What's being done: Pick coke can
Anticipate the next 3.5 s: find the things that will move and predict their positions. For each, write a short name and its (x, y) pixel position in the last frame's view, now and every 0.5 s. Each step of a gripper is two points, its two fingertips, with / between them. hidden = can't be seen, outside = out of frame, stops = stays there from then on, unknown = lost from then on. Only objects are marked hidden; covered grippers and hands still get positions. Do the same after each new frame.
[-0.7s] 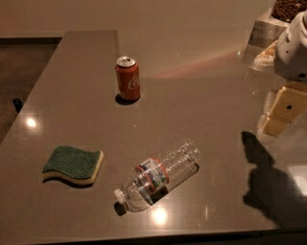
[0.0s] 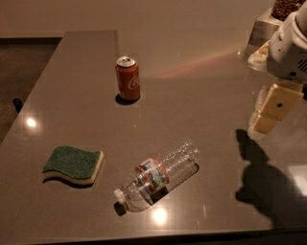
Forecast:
robot gripper: (255, 136)/(250, 61) (220, 126)/(224, 59) (186, 115)/(198, 57) (163, 108)/(176, 56) (139, 100)/(154, 55) (123, 93)/(137, 55) (119, 87)/(131, 58) (116, 81)/(125, 62)

